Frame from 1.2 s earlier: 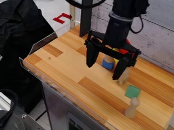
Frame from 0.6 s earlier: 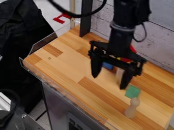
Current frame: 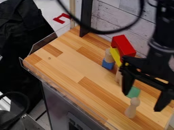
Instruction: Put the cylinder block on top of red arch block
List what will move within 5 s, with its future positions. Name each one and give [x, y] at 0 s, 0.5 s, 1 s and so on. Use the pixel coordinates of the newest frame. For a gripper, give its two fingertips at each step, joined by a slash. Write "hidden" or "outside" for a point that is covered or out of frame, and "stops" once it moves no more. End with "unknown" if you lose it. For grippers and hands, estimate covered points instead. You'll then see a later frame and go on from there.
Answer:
wooden peg figure with round head: [132, 108] [132, 108] [132, 108] [132, 108] [134, 109] [139, 85] [145, 43] [144, 9] [128, 14] [124, 24] [125, 33]
black robot gripper: [125, 95]/[157, 111] [130, 96]/[160, 111] [126, 91]/[156, 104] [125, 96]/[153, 108] [127, 104]/[149, 114] [132, 81]/[149, 87] [138, 37]/[154, 41] [138, 1]/[153, 4] [121, 7]/[135, 9] [117, 16]/[131, 19] [119, 26]/[133, 29]

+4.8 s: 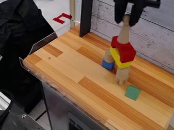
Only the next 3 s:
wooden peg figure with round head: [124, 30] [127, 35] [128, 37] stops
black robot gripper: [118, 23]/[132, 26] [120, 28]/[134, 32] [120, 30]/[137, 34] [108, 18]/[137, 24] [81, 9]/[111, 17] [57, 29]/[86, 41] [62, 53]/[89, 63]

